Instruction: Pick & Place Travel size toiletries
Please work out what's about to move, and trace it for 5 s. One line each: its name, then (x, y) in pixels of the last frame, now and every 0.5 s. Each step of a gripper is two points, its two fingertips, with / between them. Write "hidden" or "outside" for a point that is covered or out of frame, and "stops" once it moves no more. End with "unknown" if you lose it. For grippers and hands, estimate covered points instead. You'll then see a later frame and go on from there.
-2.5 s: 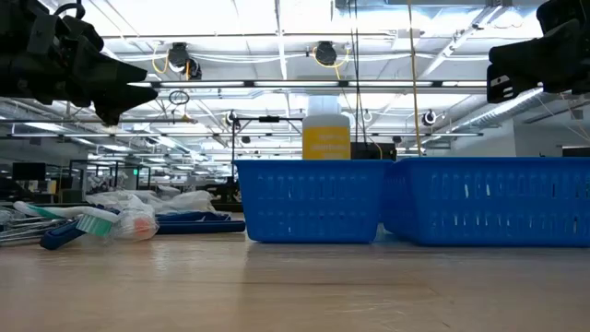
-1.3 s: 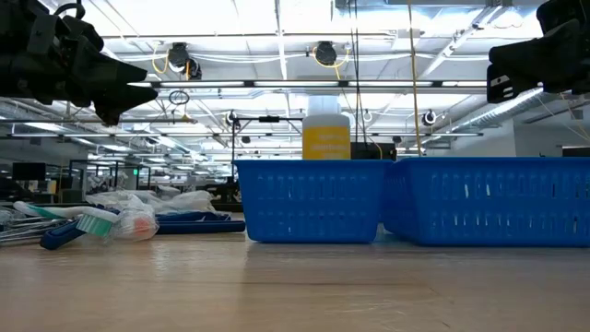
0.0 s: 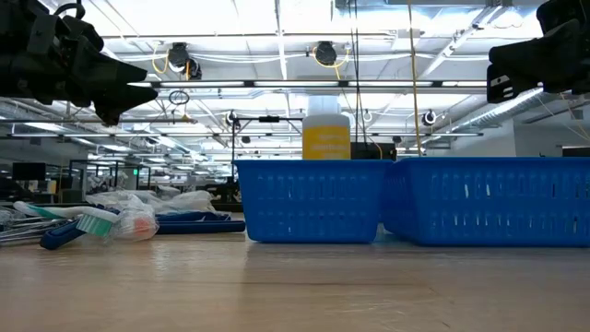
wrapped white soap bar: (124, 201) (124, 201) (124, 201) (124, 201) (124, 201) (124, 201) (124, 200) (133, 191) (216, 77) (262, 73) (286, 125)
robot's left gripper: (159, 91)/(148, 73) (159, 90)/(148, 73) (159, 81)/(148, 60) (159, 108)/(158, 87) (141, 132)/(153, 117) (113, 183)/(136, 182) (115, 200)/(138, 202) (136, 189)/(137, 189) (219, 64)/(219, 64) (257, 68)/(257, 66) (279, 145)/(281, 143)

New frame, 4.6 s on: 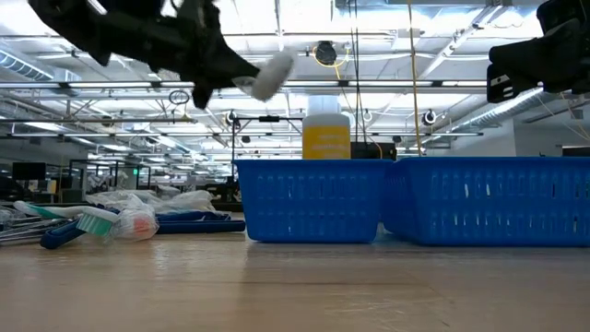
wrapped white soap bar: (269, 77) (290, 136) (287, 156) hidden hidden hidden hidden hidden hidden hidden hidden
wrapped white soap bar: (192, 202) (192, 202) (192, 202) (192, 202) (192, 202) (192, 203) (192, 204) (219, 181) (262, 143) (307, 145) hidden
robot's left gripper: (265, 84)/(265, 83) (279, 152)/(280, 150) (294, 141)/(300, 130) (295, 140)/(309, 122) (203, 143)/(217, 143) (183, 191)/(198, 193) (178, 206)/(191, 208) (197, 193)/(197, 193) (264, 129)/(264, 129) (300, 145)/(300, 145) (298, 183)/(298, 183)

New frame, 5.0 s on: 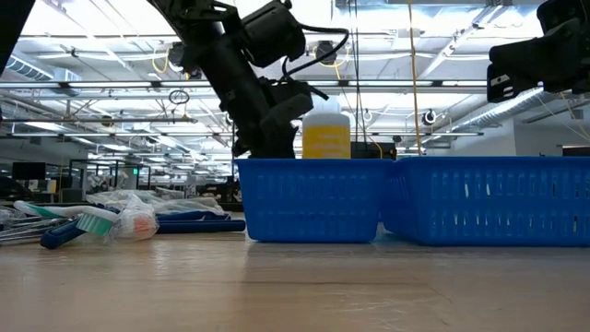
wrapped white soap bar: (125, 202) (125, 202) (125, 202) (125, 202) (126, 203) (163, 168) (226, 151) (291, 162) (304, 164) stops
robot's left gripper: (298, 183)/(298, 183) (291, 183)/(302, 178) (228, 133)/(247, 130) (137, 174)/(153, 181) (110, 204)/(124, 207) (150, 172)/(151, 172) (261, 106)/(261, 106) (288, 171)/(289, 170) (283, 179)/(288, 177) (274, 130)/(293, 116) (175, 127)/(200, 131)

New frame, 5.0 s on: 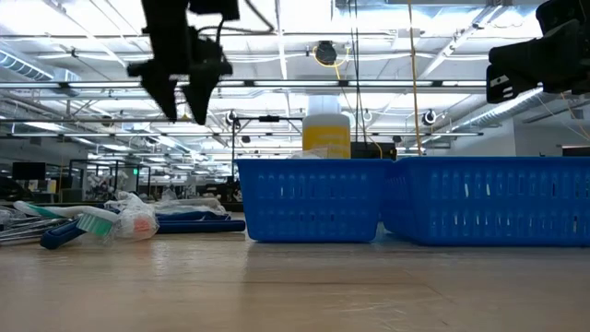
wrapped blue and white toothbrush: (149, 207) (149, 207) (149, 207) (149, 207) (150, 205) (180, 176) (254, 107) (266, 87) (273, 77) (281, 81) (285, 79)
robot's left gripper: (175, 127)/(200, 131) (164, 196)/(190, 198) (139, 219)/(166, 221) (118, 220)/(138, 224) (142, 220)/(144, 220) (197, 171)/(197, 171) (271, 95)/(272, 95) (285, 71)/(285, 70) (285, 66)/(285, 66) (292, 77)/(292, 77) (302, 51)/(302, 51)
robot's right gripper: (488, 106)/(488, 106) (488, 106)/(488, 106) (488, 106)/(488, 106) (488, 106)/(488, 106) (488, 106)/(488, 106) (488, 106)/(488, 106) (488, 104)/(488, 104) (486, 86)/(486, 86) (479, 55)/(479, 55) (447, 77)/(447, 77) (400, 90)/(400, 94)

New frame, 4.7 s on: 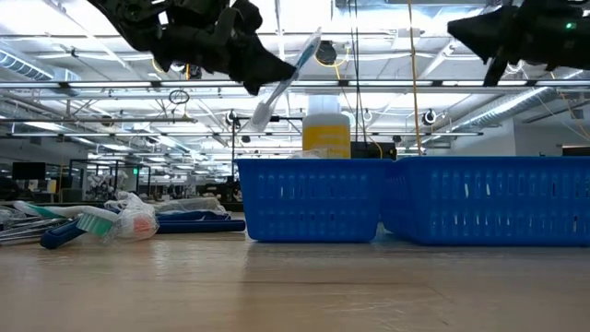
wrapped blue and white toothbrush: (284, 81) (285, 78) (286, 75) (288, 72) (329, 96) (370, 121) (411, 145) (392, 162) (395, 173) hidden hidden
robot's left gripper: (297, 69)/(297, 69) (302, 56)/(302, 55) (301, 62)/(301, 61) (301, 61)/(301, 60) (305, 37)/(307, 23) (281, 90)/(293, 81) (280, 91)/(291, 85) (275, 101)/(285, 95) (274, 103)/(284, 97) (273, 105)/(283, 98) (216, 153)/(228, 151)
robot's right gripper: (440, 65)/(440, 65) (364, 75)/(366, 86) (307, 57)/(313, 73) (302, 64)/(304, 67) (304, 81)/(305, 82) (370, 86)/(371, 86) (393, 139)/(394, 140) (367, 142)/(370, 143) (371, 141)/(375, 143) (381, 138)/(387, 139) (371, 118)/(376, 120)

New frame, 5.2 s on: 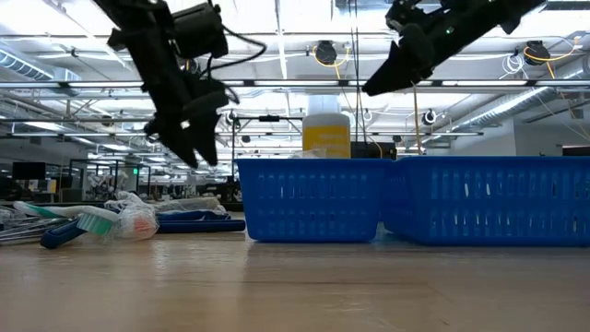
wrapped blue and white toothbrush: (181, 207) (181, 207) (181, 207) (181, 207) (212, 154) (295, 82) (320, 68) (327, 69) (334, 70) (362, 96) (396, 128)
robot's left gripper: (197, 170)/(214, 167) (157, 202)/(181, 202) (143, 228)/(167, 232) (156, 222)/(157, 222) (201, 157)/(201, 158) (310, 80)/(310, 79) (338, 58)/(338, 57) (338, 62)/(339, 61) (336, 63)/(338, 60) (308, 57)/(315, 51) (276, 95)/(285, 94)
robot's right gripper: (362, 105)/(366, 107) (366, 90)/(370, 93) (368, 82)/(372, 86) (367, 78)/(372, 83) (369, 84)/(373, 88) (367, 90)/(367, 98) (344, 60)/(340, 78) (340, 63)/(338, 71) (339, 71)/(339, 71) (358, 96)/(358, 96) (403, 146)/(403, 146)

